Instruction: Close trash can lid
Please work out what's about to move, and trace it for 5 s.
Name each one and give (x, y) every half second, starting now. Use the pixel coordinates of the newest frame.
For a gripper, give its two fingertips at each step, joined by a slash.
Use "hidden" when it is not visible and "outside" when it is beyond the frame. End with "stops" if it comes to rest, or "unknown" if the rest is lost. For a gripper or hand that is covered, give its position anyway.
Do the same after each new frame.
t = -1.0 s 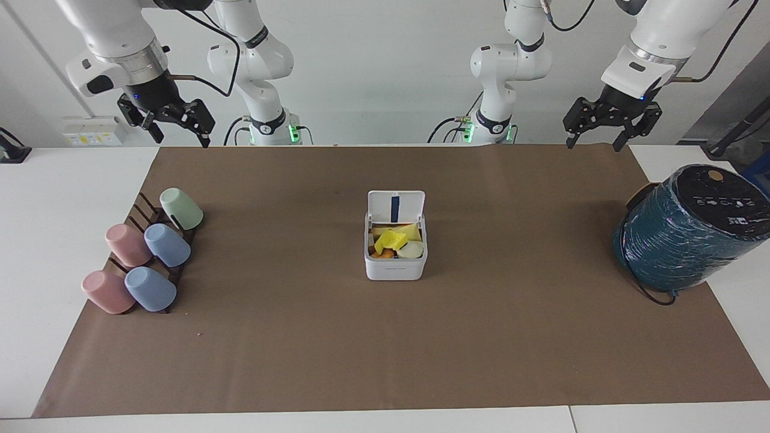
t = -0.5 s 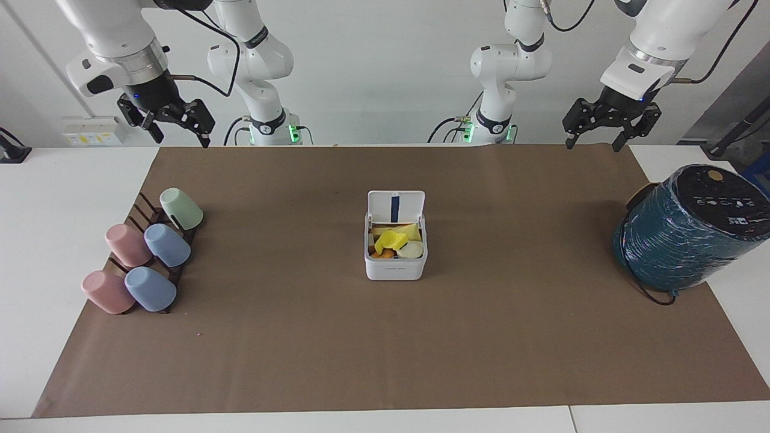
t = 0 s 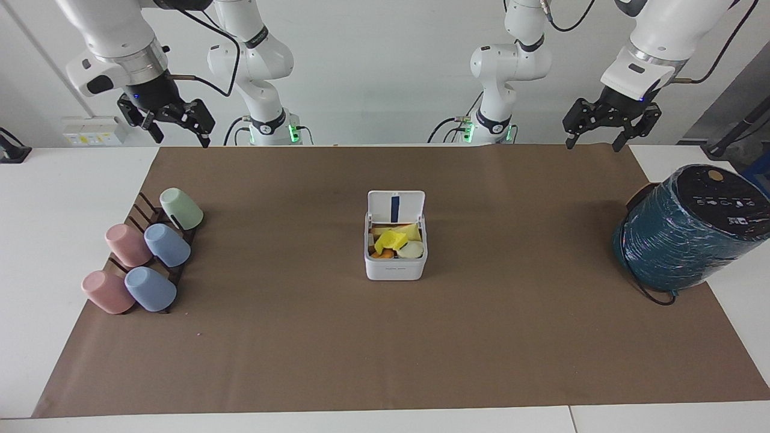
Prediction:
white trash can lid: (396, 207) (396, 207) (396, 207) (396, 207) (396, 207) (396, 209) (396, 212) (396, 227) (396, 235) stops
robot's left gripper: (569, 143)/(613, 145) (540, 143)/(584, 149) (470, 157)/(498, 164) (422, 168)/(428, 170) (399, 178)/(399, 178) (395, 194)/(396, 194) (398, 216)/(398, 216) (396, 243)/(396, 244) (396, 248)/(396, 248) (403, 234)/(404, 234) (434, 212)/(460, 216)

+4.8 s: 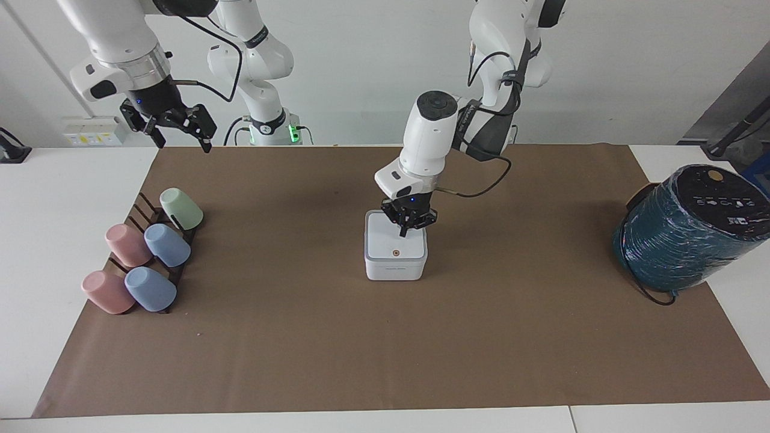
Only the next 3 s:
robot's left gripper: (419, 220)/(431, 222) (455, 202)/(493, 207) (506, 175)/(546, 179) (549, 162)/(590, 165) (566, 148)/(610, 151) (569, 143)/(613, 146) (565, 139)/(608, 142)

